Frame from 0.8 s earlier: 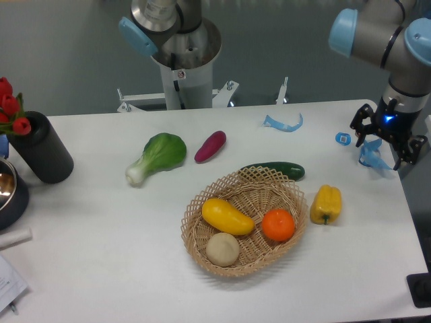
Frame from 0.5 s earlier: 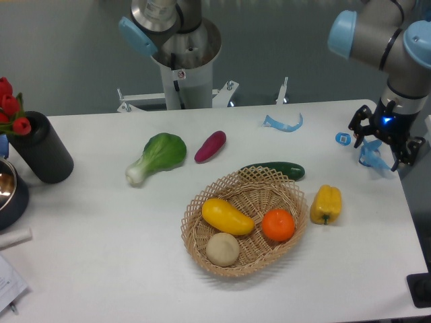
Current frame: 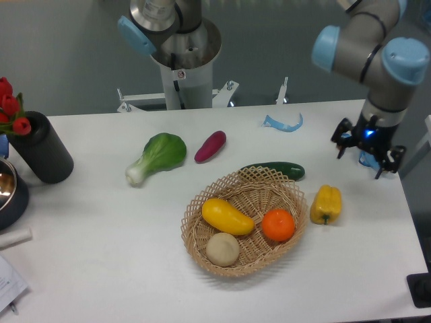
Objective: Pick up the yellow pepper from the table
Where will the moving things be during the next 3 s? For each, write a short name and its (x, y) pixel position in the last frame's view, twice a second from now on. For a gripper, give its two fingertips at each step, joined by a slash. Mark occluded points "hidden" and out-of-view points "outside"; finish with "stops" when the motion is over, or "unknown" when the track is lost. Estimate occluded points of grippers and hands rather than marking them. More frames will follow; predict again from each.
yellow bell pepper: (326, 205) (326, 205) (326, 205) (326, 205) (336, 203) (346, 202) (355, 197)
gripper: (382, 174)/(347, 156) (360, 181)/(323, 170) (350, 192)/(314, 184) (344, 193)/(310, 185) (330, 195)/(320, 193) (341, 191)/(341, 191) (360, 186)/(360, 186)

